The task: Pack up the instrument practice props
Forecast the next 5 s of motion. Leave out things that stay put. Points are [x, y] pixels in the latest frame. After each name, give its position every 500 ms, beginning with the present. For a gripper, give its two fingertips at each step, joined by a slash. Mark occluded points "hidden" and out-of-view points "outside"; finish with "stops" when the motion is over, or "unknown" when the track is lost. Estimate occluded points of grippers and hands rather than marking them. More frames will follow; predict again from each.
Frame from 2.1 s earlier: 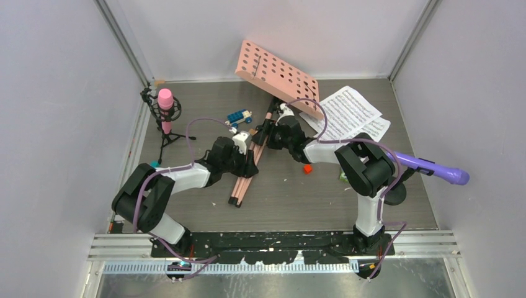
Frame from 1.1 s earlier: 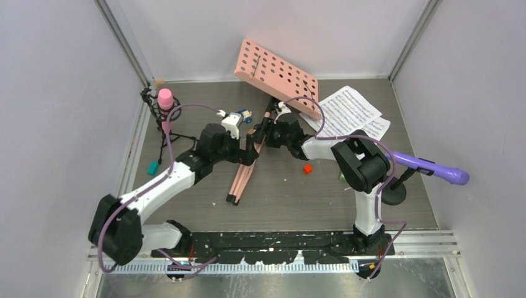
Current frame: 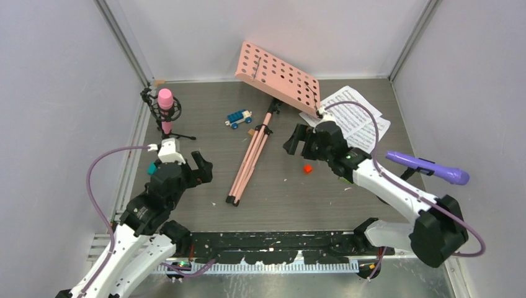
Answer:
pink toy microphone: [166, 109] [166, 109] [166, 109] [166, 109] [166, 109] [166, 109] [166, 109] [166, 109] [170, 109] [188, 112] [212, 126]
black tripod microphone stand with shock mount: [164, 119] [164, 119] [164, 119] [164, 119] [164, 119] [164, 119] [164, 119] [164, 119] [169, 119] [186, 123] [207, 137]
robot's left gripper: [186, 168]/[211, 163] [186, 179]/[210, 172] [172, 169]/[198, 162] [141, 165]/[163, 147] [135, 151]/[151, 133] [133, 132]/[150, 121] [142, 119]/[159, 115] [148, 108]/[160, 109] [158, 101]/[161, 102] [185, 105]/[186, 106] [202, 117]/[203, 118]
robot's right gripper: [286, 146]/[306, 150] [314, 167]/[337, 173] [322, 165]/[346, 171] [320, 169]/[344, 173] [318, 171]/[342, 174] [312, 171]/[335, 173] [308, 171]/[330, 173] stops

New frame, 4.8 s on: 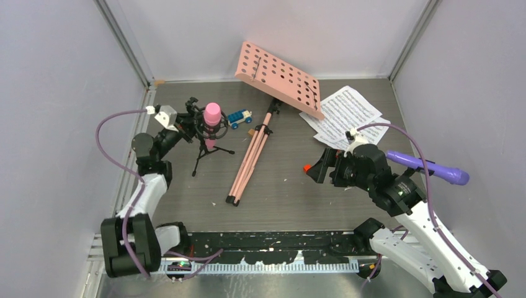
pink toy microphone: [211, 123] [213, 131] [214, 134] [218, 137] [217, 136] [217, 135] [217, 134] [216, 132] [220, 111] [264, 95] [286, 156]
black tripod microphone stand with shock mount: [206, 133] [208, 143] [209, 146] [210, 147] [210, 147] stops
robot's left gripper: [202, 113]/[204, 114] [201, 125]/[202, 126] [202, 128]/[203, 129] [203, 131]/[205, 132] [202, 130]/[204, 131] stops
robot's right gripper: [308, 172]/[330, 174] [308, 172]/[329, 174] [293, 162]/[309, 159] [243, 141]/[260, 127] [221, 132]/[240, 118] [212, 128]/[227, 116] [210, 126]/[220, 118] [208, 127]/[218, 117] [204, 103]/[214, 93] [270, 74]/[286, 66] [291, 140]/[305, 138]

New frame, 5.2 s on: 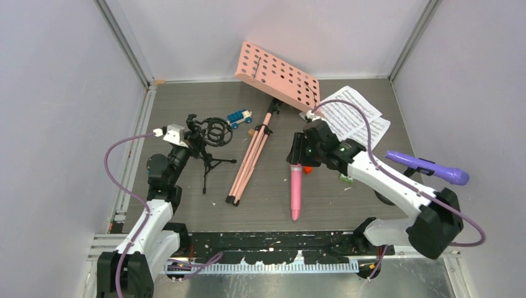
pink toy microphone: [296, 186] [281, 183] [275, 179] stops
black tripod microphone stand with shock mount: [210, 142] [210, 142] [210, 142] [211, 144] [213, 146] [212, 141] [210, 131] [203, 113] [200, 102] stops
robot's left gripper: [201, 129]/[203, 130] [200, 130]/[202, 131] [200, 130]/[202, 131] [198, 131]/[211, 134] [184, 139]/[208, 142] [186, 143]/[208, 146] [201, 131]/[203, 131] [200, 104]/[202, 105] [186, 98]/[202, 100] [175, 118]/[198, 116] [192, 138]/[209, 131]
robot's right gripper: [288, 160]/[300, 161] [275, 160]/[285, 163] [269, 155]/[284, 160] [278, 145]/[297, 150] [293, 145]/[315, 149] [299, 150]/[322, 153] [300, 152]/[322, 154] [297, 156]/[319, 157] [298, 157]/[321, 157] [306, 150]/[331, 152] [318, 148]/[344, 154]

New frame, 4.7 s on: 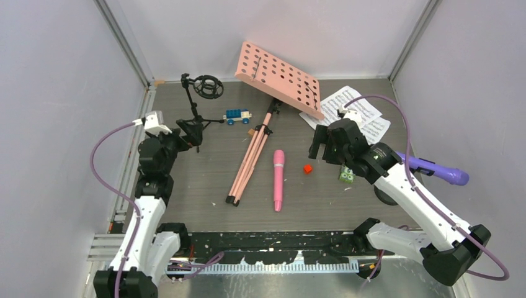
robot's left gripper: [180, 129]/[201, 124] [193, 144]/[210, 133] [191, 147]/[207, 138] [238, 149]/[259, 159] [255, 149]/[276, 163] [252, 148]/[274, 161] [237, 152]/[260, 164] [239, 154]/[261, 167] stops
robot's right gripper: [312, 150]/[338, 155] [331, 144]/[357, 152] [361, 138]/[387, 154] [381, 146]/[403, 168] [375, 153]/[389, 174] [337, 142]/[361, 157] [331, 125]/[350, 143] [347, 137]/[356, 161] [366, 149]/[371, 174] [380, 145]/[386, 170] [396, 142]/[397, 168]

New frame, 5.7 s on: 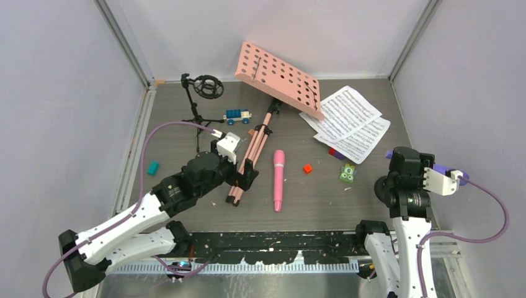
purple toy microphone: [431, 169] [431, 162] [419, 155] [390, 137] [349, 131] [317, 146] [313, 155] [309, 150] [304, 145] [310, 148] [310, 148]
black round-base microphone stand: [399, 187] [397, 184] [392, 184] [378, 176] [351, 167] [321, 174] [310, 177] [309, 175] [307, 174] [302, 173] [302, 173]
small red cube: [307, 169] [307, 169] [307, 169] [307, 169] [307, 169] [303, 167] [299, 165] [299, 164] [297, 162] [293, 157] [293, 157]
robot's left gripper: [236, 158]/[258, 171] [237, 159]/[259, 173] [236, 160]/[258, 173] [235, 157]/[257, 170] [241, 155]/[260, 171] [249, 158]/[267, 175] [249, 159]/[266, 176] [248, 161]/[266, 177] [246, 160]/[264, 177] [246, 160]/[264, 177] [257, 167]/[270, 190]
robot's right gripper: [406, 152]/[405, 169] [405, 157]/[405, 167] [403, 156]/[405, 165] [394, 145]/[398, 153] [370, 119]/[374, 125] [320, 129]/[326, 132] [330, 138]/[336, 142] [329, 140]/[334, 144] [328, 146]/[335, 153] [329, 171]/[340, 181] [335, 156]/[349, 163]

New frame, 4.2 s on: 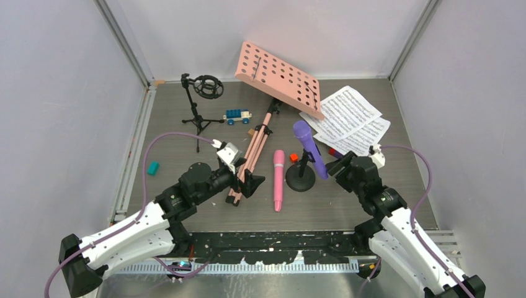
purple toy microphone: [310, 147] [310, 148] [310, 148] [310, 148] [310, 148] [311, 149] [312, 150] [314, 153] [315, 155] stops
black round-base microphone stand: [302, 173] [302, 173] [302, 173] [302, 173] [302, 173] [303, 174] [303, 175] [305, 176] [306, 179] stops
robot's left gripper: [246, 160]/[264, 177] [247, 160]/[264, 177] [272, 160]/[283, 184] [301, 151]/[311, 171] [305, 152]/[312, 167] [310, 150]/[315, 161] [312, 155]/[314, 159] [314, 158]/[316, 163] [316, 161]/[317, 166] [318, 162]/[319, 167] [320, 164]/[321, 169]
robot's right gripper: [327, 166]/[338, 175] [334, 166]/[347, 175] [335, 149]/[350, 156] [336, 150]/[351, 155] [338, 153]/[353, 158] [338, 154]/[353, 158] [329, 154]/[344, 156] [313, 150]/[327, 142] [305, 147]/[317, 138] [302, 150]/[311, 142] [304, 151]/[313, 143]

